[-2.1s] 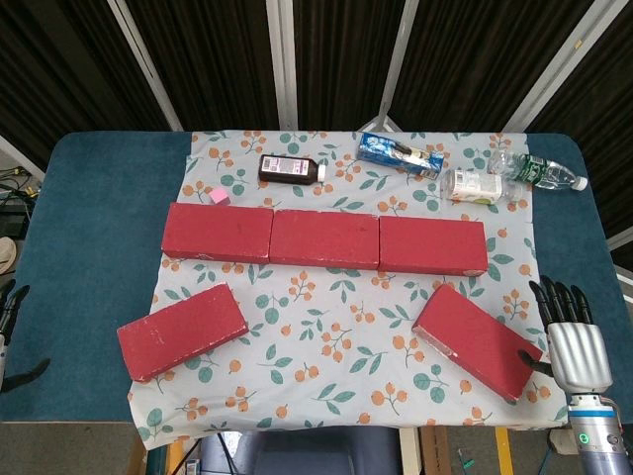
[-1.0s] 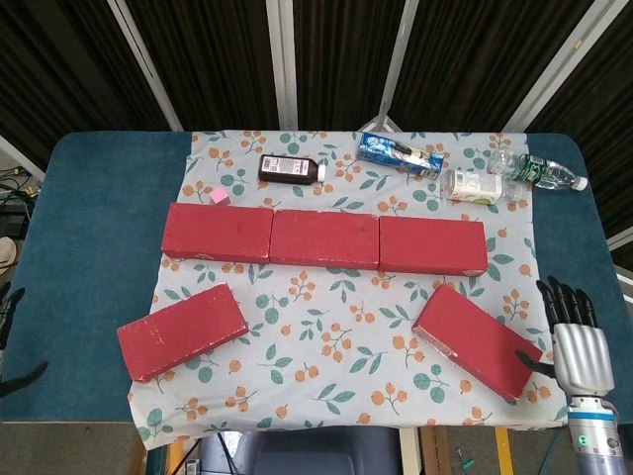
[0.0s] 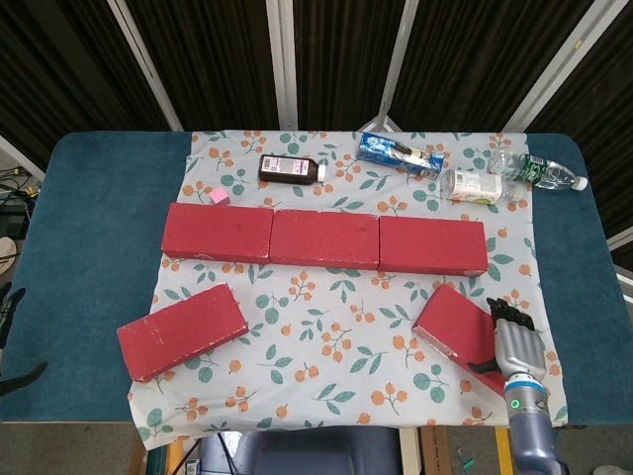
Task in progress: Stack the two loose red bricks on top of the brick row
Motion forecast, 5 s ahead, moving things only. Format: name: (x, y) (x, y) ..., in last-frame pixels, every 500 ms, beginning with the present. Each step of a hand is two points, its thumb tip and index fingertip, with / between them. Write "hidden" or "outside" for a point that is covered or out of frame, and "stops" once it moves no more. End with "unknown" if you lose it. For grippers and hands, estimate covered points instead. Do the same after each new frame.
red brick: (478, 341) (478, 341) (479, 340) (479, 339) (480, 337) (485, 326) (471, 288) (425, 247) (390, 232) (372, 234) (366, 235)
left robot hand: (46, 363)/(25, 289) (49, 362)/(29, 289) (50, 362)/(30, 289) (50, 362)/(29, 289) (50, 363)/(31, 290) (50, 363)/(30, 290) (45, 360)/(22, 287) (40, 356)/(12, 284) stops
right robot hand: (469, 364)/(488, 299) (461, 360)/(483, 296) (460, 362)/(483, 300) (459, 361)/(482, 300) (461, 358)/(486, 299) (465, 349)/(492, 288) (454, 317)/(472, 249) (415, 279)/(419, 210) (385, 261)/(382, 197) (371, 263)/(365, 200) (365, 263)/(359, 201)

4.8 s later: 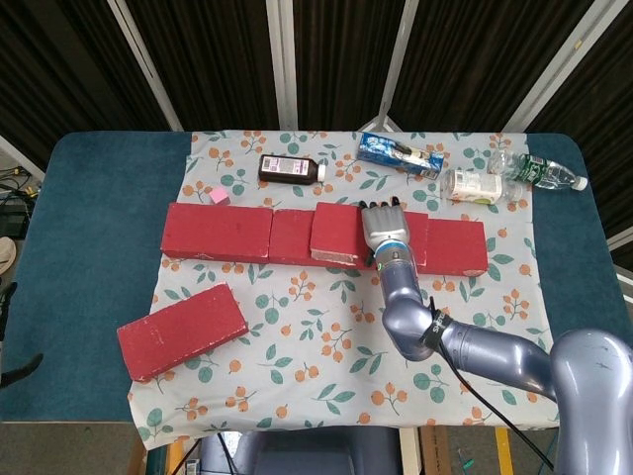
right robot hand: (368, 264)/(361, 202) (361, 262)/(355, 201) (362, 260)/(356, 198) (362, 259)/(356, 197) (362, 260)/(356, 199) (363, 261)/(356, 199) (365, 263)/(355, 200) (364, 262)/(353, 199) (363, 263)/(352, 199) (380, 273)/(367, 202) (420, 297)/(411, 219)

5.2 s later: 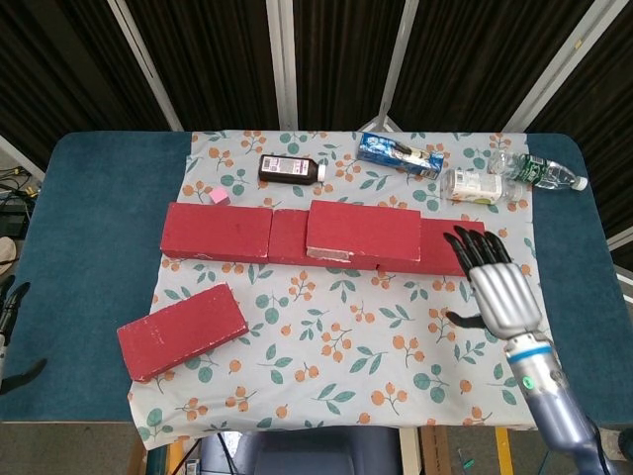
red brick: (182, 332) (182, 332) (182, 332) (182, 332) (182, 332) (182, 332) (182, 332) (182, 332) (180, 330) (176, 325) (189, 311)
left robot hand: (46, 359)/(29, 283) (87, 362)/(86, 283) (113, 367)/(120, 290) (154, 362)/(156, 290) (183, 357)/(186, 289) (189, 360)/(193, 292) (187, 360)/(191, 293) (187, 360)/(188, 293) (187, 358)/(187, 293) (184, 354)/(184, 290) (192, 344)/(198, 275)
right robot hand: (447, 314)/(444, 234) (496, 360)/(511, 290) (497, 360)/(512, 291) (495, 360)/(510, 291) (498, 358)/(514, 289) stops

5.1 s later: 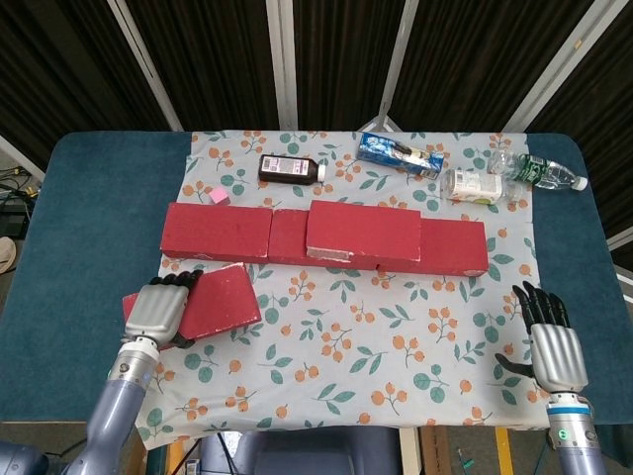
red brick: (192, 308) (206, 250) (215, 219) (221, 215) (228, 217) (234, 217) (237, 218) (241, 219) (246, 222) stops
left robot hand: (194, 341)/(202, 271) (203, 283)/(226, 216) (213, 247)/(236, 185) (218, 243)/(243, 182) (225, 243)/(248, 185) (228, 244)/(254, 186) (231, 244)/(259, 187) (234, 245)/(262, 189) (239, 247)/(267, 192) stops
right robot hand: (496, 354)/(513, 286) (510, 348)/(532, 282) (515, 347)/(539, 282) (515, 347)/(539, 282) (516, 347)/(541, 283) (517, 346)/(543, 283) (520, 345)/(547, 282) (523, 345)/(551, 282) stops

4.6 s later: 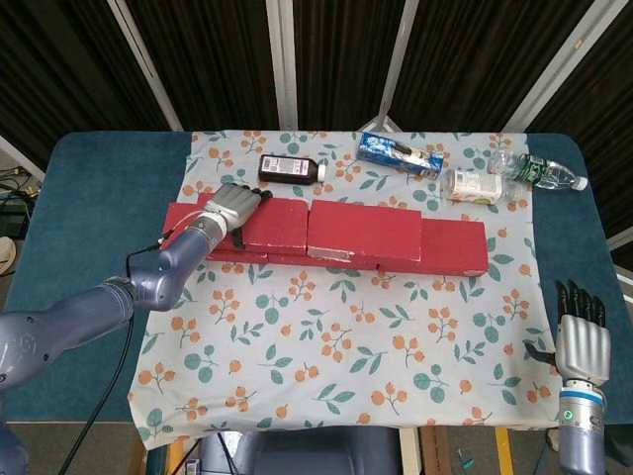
left robot hand: (243, 248)/(272, 194) (243, 248)/(271, 194) (244, 248)/(272, 195) (244, 248)/(272, 195) (242, 251)/(271, 196) (241, 251)/(269, 194) (237, 249)/(264, 192) (211, 237)/(234, 174) (170, 245)/(188, 192) (168, 258)/(186, 208) (178, 267)/(194, 219)

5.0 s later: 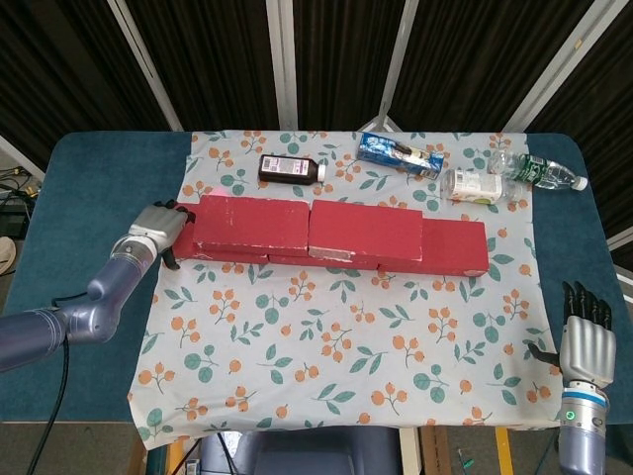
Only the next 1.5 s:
left robot hand: (178, 267)/(194, 219) (174, 264)/(190, 218) (158, 264)/(172, 210) (108, 300)/(110, 233)
right robot hand: (529, 343)/(564, 282) (527, 344)/(562, 283) (524, 345)/(556, 283) (512, 347)/(534, 281)

